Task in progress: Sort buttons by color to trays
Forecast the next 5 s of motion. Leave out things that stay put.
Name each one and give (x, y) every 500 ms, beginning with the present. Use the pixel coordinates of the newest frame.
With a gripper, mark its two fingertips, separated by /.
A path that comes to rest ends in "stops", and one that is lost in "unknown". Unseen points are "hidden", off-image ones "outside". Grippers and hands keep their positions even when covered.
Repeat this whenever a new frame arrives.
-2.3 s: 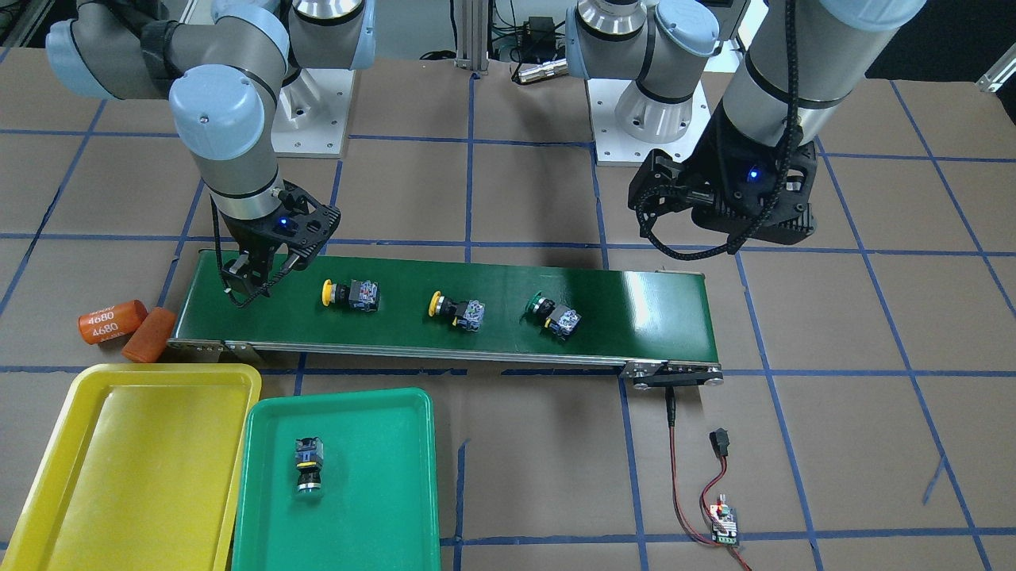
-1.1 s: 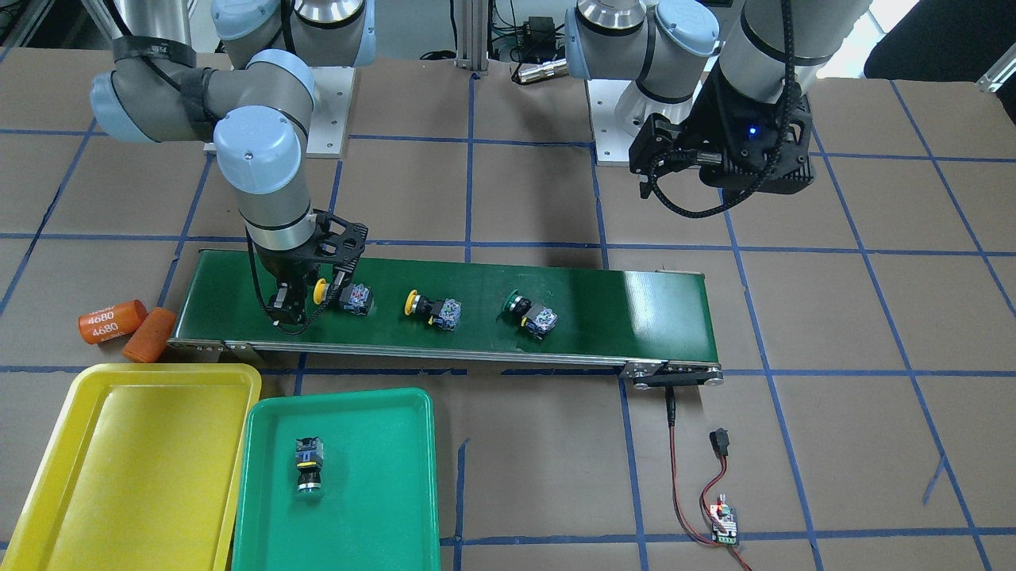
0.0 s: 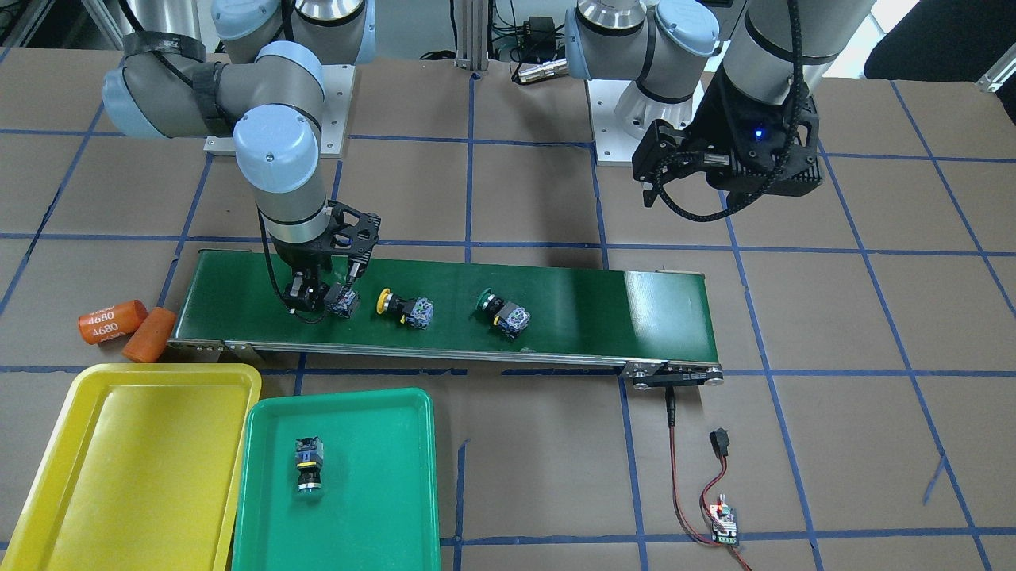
yellow push button: (329, 300) (295, 314) (251, 350) (190, 424) (156, 466) stops
yellow push button: (405, 308) (393, 308) (382, 307) (370, 307) (359, 306) (348, 305) (337, 304) (325, 304) (314, 303) (305, 305) (269, 343)
green push button: (503, 314) (492, 313) (480, 312) (469, 311) (457, 311) (447, 310) (435, 309) (424, 309) (412, 309) (401, 308) (389, 307)
robot's right gripper: (324, 266)/(312, 306) (310, 283)/(304, 301) (241, 346)/(229, 366) (156, 434)/(141, 457) (155, 419)/(125, 469) (222, 325)/(194, 385) (269, 261)/(244, 313) (298, 260)/(276, 310) (301, 277)/(280, 323) (297, 293)/(287, 313) (266, 323)/(256, 342)

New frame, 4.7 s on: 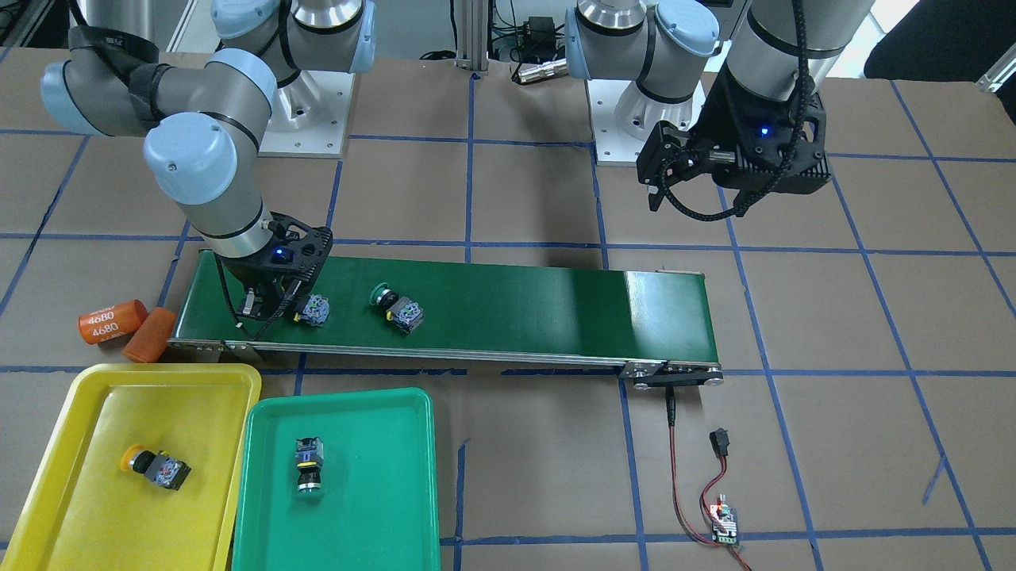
yellow push button: (302, 306) (253, 361) (204, 415) (181, 441) stops
green push button: (397, 308) (385, 307) (374, 306) (364, 306) (355, 306) (342, 307) (329, 316) (317, 333) (329, 368) (355, 417) (382, 466)
robot's right gripper: (293, 297)/(285, 315) (239, 355)/(226, 375) (180, 412)/(165, 434) (208, 366)/(168, 423) (299, 282)/(258, 330) (344, 269)/(305, 314) (340, 291)/(310, 325) (326, 309)/(308, 328) (324, 392)/(305, 415) (364, 438)/(331, 482) (352, 346)/(301, 406)

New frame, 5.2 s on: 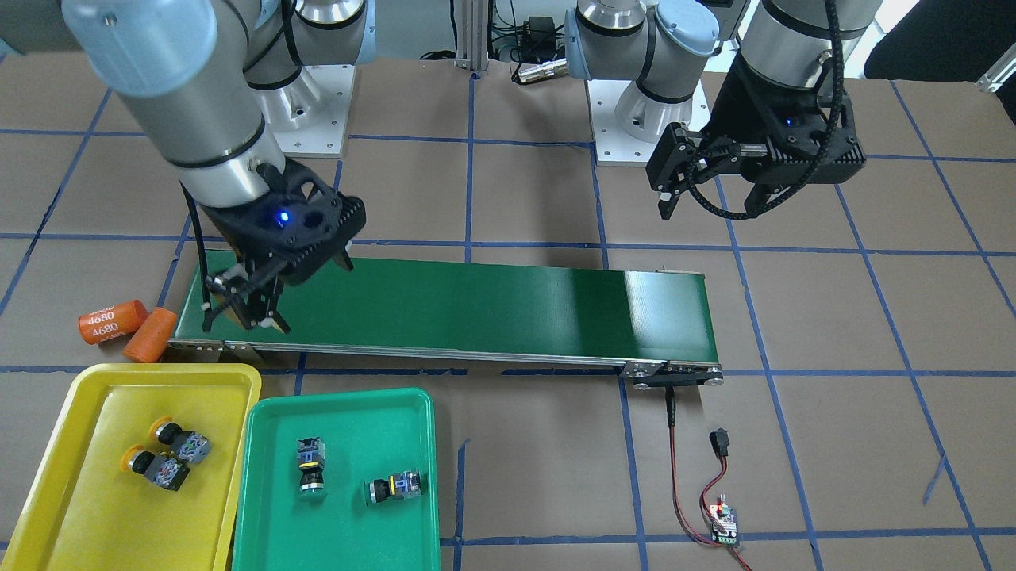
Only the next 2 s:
robot's left gripper: (743, 215)/(665, 215) (746, 201)/(668, 202) (753, 191)/(676, 193) (752, 186)/(675, 187) (746, 182)/(671, 183)
robot's right gripper: (344, 271)/(287, 327) (332, 165)/(257, 195) (329, 162)/(248, 179) stops

